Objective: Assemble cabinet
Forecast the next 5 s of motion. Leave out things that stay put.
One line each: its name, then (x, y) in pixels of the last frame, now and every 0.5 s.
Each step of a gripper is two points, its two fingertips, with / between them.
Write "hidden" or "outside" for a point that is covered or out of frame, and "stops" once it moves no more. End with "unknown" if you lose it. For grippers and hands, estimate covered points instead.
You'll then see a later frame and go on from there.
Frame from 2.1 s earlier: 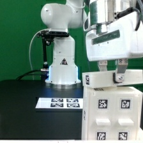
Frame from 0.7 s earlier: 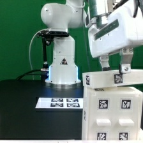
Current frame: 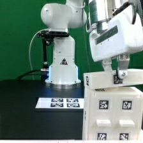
gripper: (111, 78)/(122, 78) (111, 78)/(119, 78) (117, 78)/(116, 79) (119, 67)/(126, 66) (111, 65)/(137, 62) (103, 61)/(141, 58) (104, 63)/(138, 60) (104, 64)/(129, 62) (112, 65)/(123, 64) (112, 75)/(126, 73) (110, 77)/(125, 76)

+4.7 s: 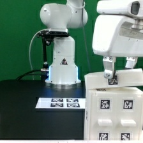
white cabinet top block: (114, 79) (116, 80) (117, 80) (113, 80) (116, 80) stops
gripper: (111, 77)/(126, 75) (110, 76)/(126, 76) (104, 76)/(128, 78) (103, 76)/(129, 79) (107, 76)/(125, 79) (111, 76)/(118, 80) (113, 77)/(114, 80) (116, 68)/(138, 69) (111, 68)/outside (106, 68)/outside (108, 68)/(139, 67)

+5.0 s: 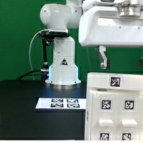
gripper: (108, 68)/(139, 67) (115, 72)/(125, 72) (112, 76)/(122, 73) (110, 78)/(122, 76) (107, 77)/(125, 78) (104, 76)/(129, 80) (105, 75)/(128, 80) (110, 75)/(127, 78) (113, 77)/(115, 80) (110, 71)/(131, 72) (109, 70)/(141, 72)

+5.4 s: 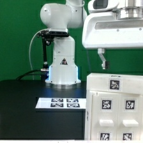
gripper: (110, 68)/outside (107, 70)/(138, 70) (110, 71)/(127, 72) (114, 72)/(119, 70) (113, 83)/(122, 79) (111, 85)/(120, 82) (107, 83)/(123, 83) (107, 81)/(131, 84) (107, 80)/(131, 85) (107, 83)/(128, 86) (112, 83)/(120, 88)

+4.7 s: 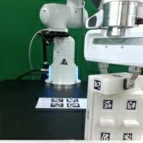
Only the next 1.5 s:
gripper: (107, 83)/(126, 87) (114, 83)/(119, 88) (114, 82)/(121, 88) (119, 67)/(128, 69)

